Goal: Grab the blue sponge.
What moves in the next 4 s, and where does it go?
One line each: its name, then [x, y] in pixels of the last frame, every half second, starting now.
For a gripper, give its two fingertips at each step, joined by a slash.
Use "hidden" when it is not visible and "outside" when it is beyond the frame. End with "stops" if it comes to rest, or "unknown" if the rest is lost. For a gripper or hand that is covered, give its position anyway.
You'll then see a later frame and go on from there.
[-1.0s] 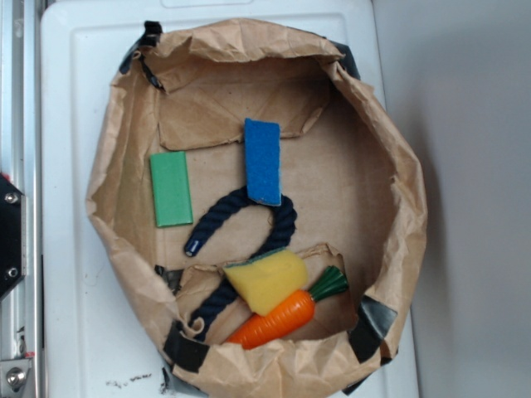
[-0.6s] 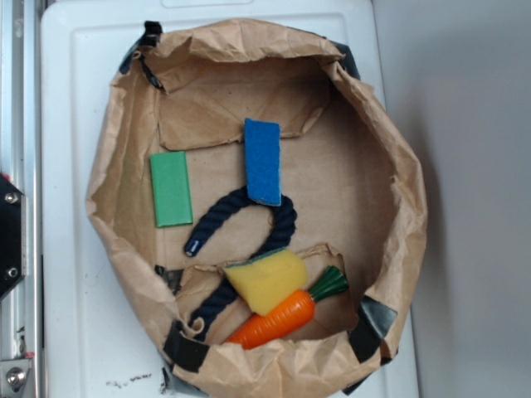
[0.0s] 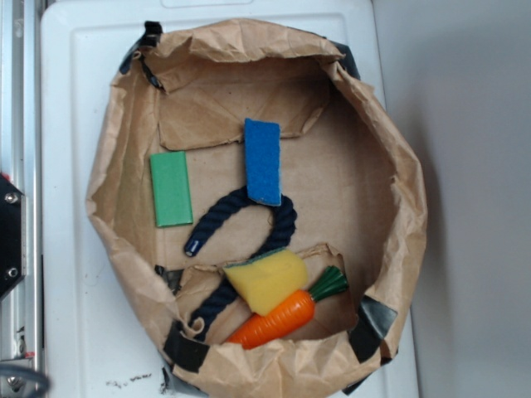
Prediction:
robot's right gripper: outside [75, 197]/[122, 304] [190, 168]/[248, 254] [219, 169]/[277, 252] [225, 159]/[280, 240] [236, 149]/[298, 200] [237, 158]/[301, 197] [231, 158]/[294, 189] [246, 172]/[292, 196]

